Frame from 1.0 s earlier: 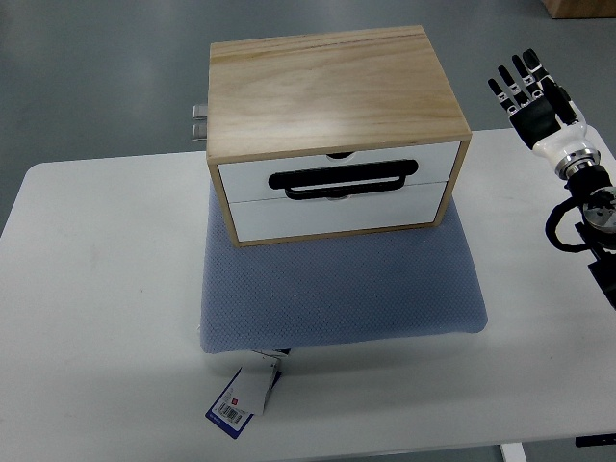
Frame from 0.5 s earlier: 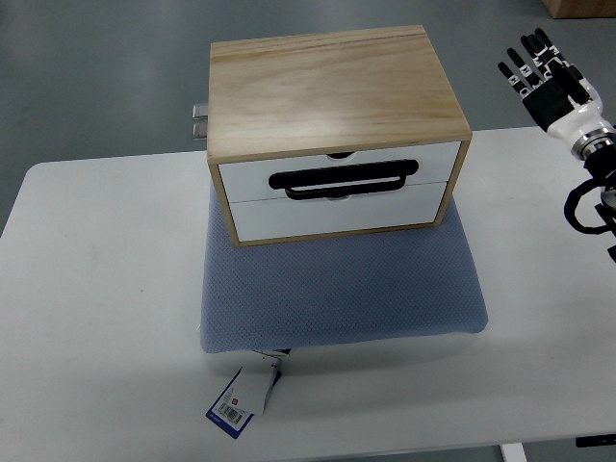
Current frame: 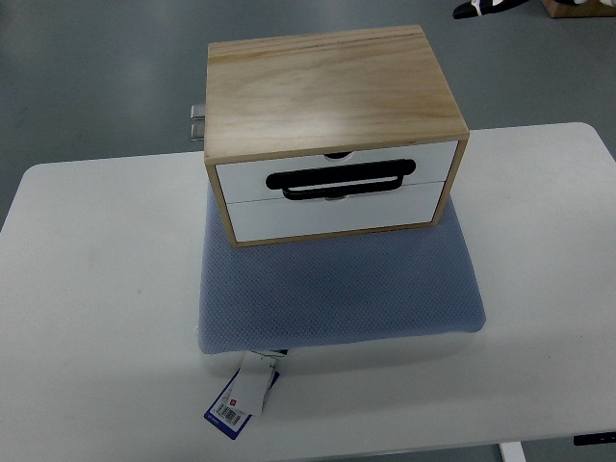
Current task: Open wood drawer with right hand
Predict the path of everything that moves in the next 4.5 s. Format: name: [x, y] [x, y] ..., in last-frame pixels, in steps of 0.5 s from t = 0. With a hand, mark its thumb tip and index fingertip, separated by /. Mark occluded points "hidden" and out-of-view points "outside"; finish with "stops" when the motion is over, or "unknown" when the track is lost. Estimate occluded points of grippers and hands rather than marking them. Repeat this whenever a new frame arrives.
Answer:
white-front wooden drawer with black handle: [340, 171] [340, 171] [340, 171] [340, 174] [342, 190] [344, 205] [347, 216] [351, 219] stops
five-fingered robot hand: [455, 14]/[438, 0] [376, 142]/[342, 73] [306, 206]/[277, 141] [329, 239]/[295, 184] [345, 273]/[300, 220] [361, 308]/[305, 257] [373, 322]/[308, 273] [369, 283]/[300, 231] [358, 239]/[288, 185] outside

